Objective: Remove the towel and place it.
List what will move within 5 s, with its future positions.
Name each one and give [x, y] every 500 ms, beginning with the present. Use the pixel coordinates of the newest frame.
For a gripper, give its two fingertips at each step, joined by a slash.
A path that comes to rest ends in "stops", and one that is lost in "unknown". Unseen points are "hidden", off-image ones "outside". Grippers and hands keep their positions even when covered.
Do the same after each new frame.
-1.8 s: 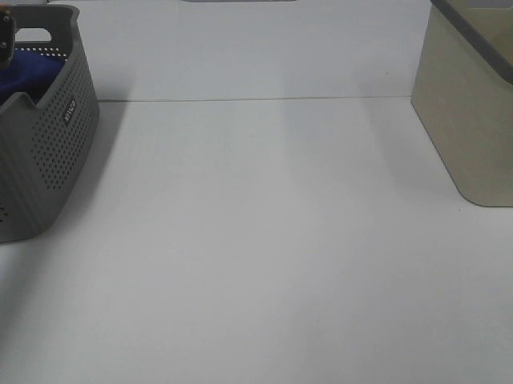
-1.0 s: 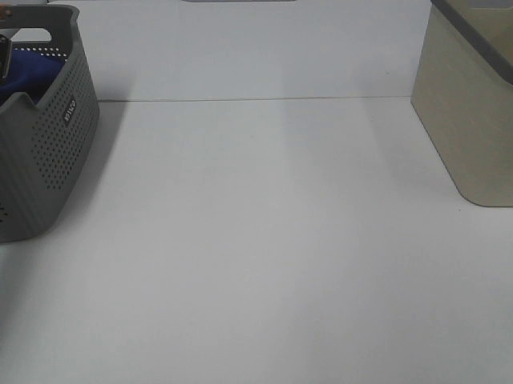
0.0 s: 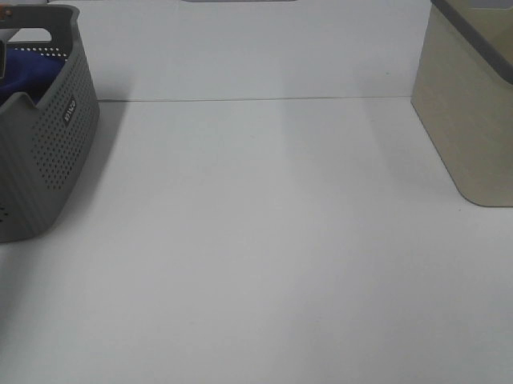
blue towel: [19, 80] [19, 80] [19, 80] [18, 78] [22, 65] [39, 46] [81, 42] [113, 52] [130, 48] [135, 48] [139, 49]
right gripper: outside outside outside outside outside [423, 128]/[468, 95] [347, 38]/[366, 24] [226, 49]/[243, 39] [208, 56]/[221, 48] [204, 63]/[215, 56] [208, 70]/[218, 64]

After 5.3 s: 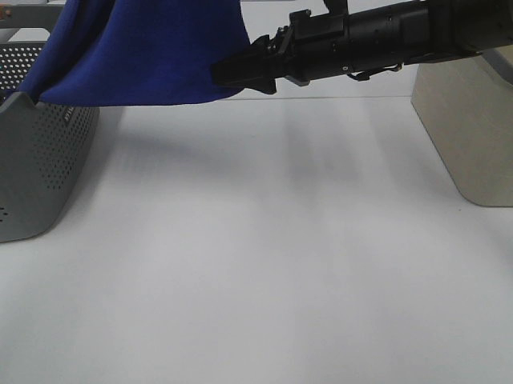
blue towel: [141, 50] [156, 51] [170, 52] [211, 40] [255, 62] [273, 74] [253, 72] [255, 58] [254, 55] [254, 56] [261, 56]
right gripper: [211, 74]/[220, 68] [217, 84]/[222, 79] [241, 90]/[244, 85] [342, 34]/[345, 30] outside outside outside outside outside outside outside

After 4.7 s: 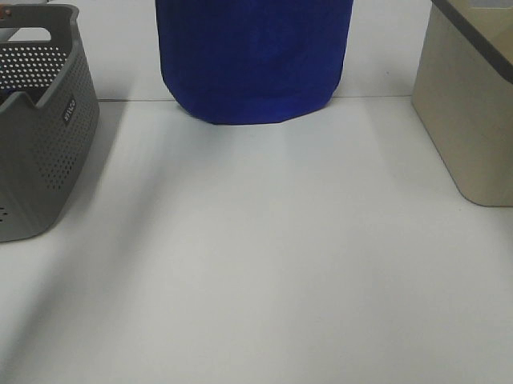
blue towel: [253, 56] [264, 56] [267, 56] [270, 62] [276, 69] [278, 71] [268, 62] [269, 61] [278, 62] [279, 67] [266, 79]

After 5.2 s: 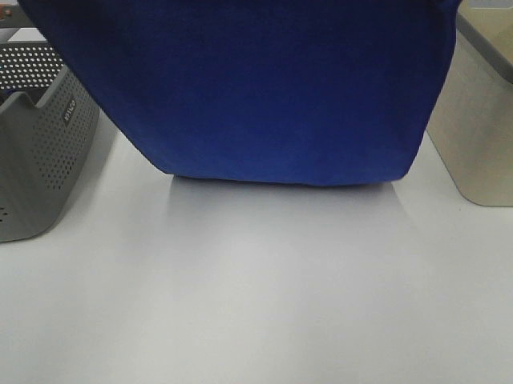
blue towel: [256, 86] [259, 171] [277, 236] [281, 272] [286, 277] stops
left gripper: outside [42, 158]/[50, 153] [50, 326]/[60, 320] outside outside outside outside outside outside outside outside
right gripper: outside [447, 150]/[456, 158] [487, 291]/[495, 300] outside outside outside outside outside outside outside [406, 373]/[460, 374]

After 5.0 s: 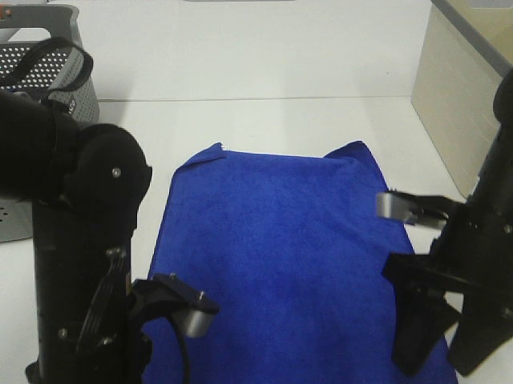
blue towel: [286, 277] [286, 277] [286, 277] [286, 277] [286, 277] [286, 277] [286, 277] [286, 277] [286, 276] [283, 267] [281, 258]
left gripper: outside [101, 247]/[157, 268] [93, 164]/[147, 172] [127, 146]/[176, 152] [152, 156]/[198, 154] [156, 165]/[201, 161] [176, 164]/[209, 162] [199, 161]/[218, 161] [218, 156]/[225, 158] [213, 138]/[220, 139] [208, 121]/[214, 121]
right gripper: [406, 373]/[460, 374] [362, 216]/[410, 217] [376, 138]/[418, 146] [367, 121]/[406, 125] [358, 132]/[394, 133] [354, 150]/[388, 152] [354, 155]/[379, 156] [354, 156]/[369, 156] [354, 155]/[361, 153] [355, 135]/[361, 133] [355, 115]/[361, 114]

